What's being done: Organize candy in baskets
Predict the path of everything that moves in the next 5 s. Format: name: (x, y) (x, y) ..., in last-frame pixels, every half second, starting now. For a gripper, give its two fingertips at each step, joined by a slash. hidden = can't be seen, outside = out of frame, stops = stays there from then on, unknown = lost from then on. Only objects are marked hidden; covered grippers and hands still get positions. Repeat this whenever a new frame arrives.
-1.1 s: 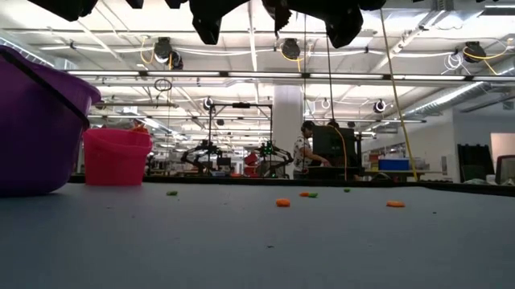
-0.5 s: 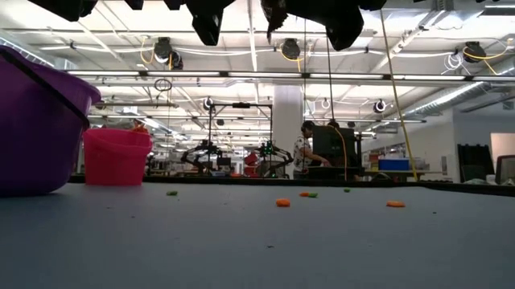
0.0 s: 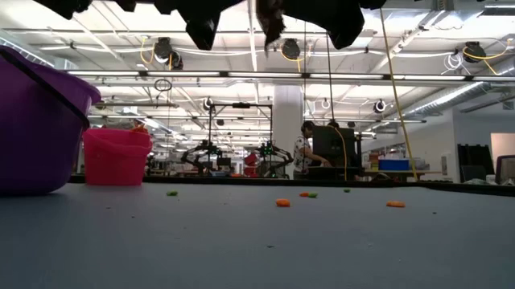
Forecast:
dark brown candy wrapper: (270, 18) (177, 19) hidden hidden hidden hidden hidden hidden hidden hidden hidden
robot's left gripper: outside outside (101, 40)/(98, 29) (65, 77)/(62, 69) (114, 72)/(110, 57) (172, 60)/(170, 50) (174, 55)/(169, 46) (158, 70)/(154, 60) (143, 64)/(138, 54) (138, 76)/(133, 66) (137, 82)/(129, 69)
robot's right gripper: outside/(267, 5) outside outside outside/(271, 17) outside/(274, 17) (304, 37)/(299, 50) (365, 62)/(365, 62) (387, 72)/(386, 73) (390, 67)/(390, 68) (396, 84)/(396, 85) (401, 88)/(401, 88)

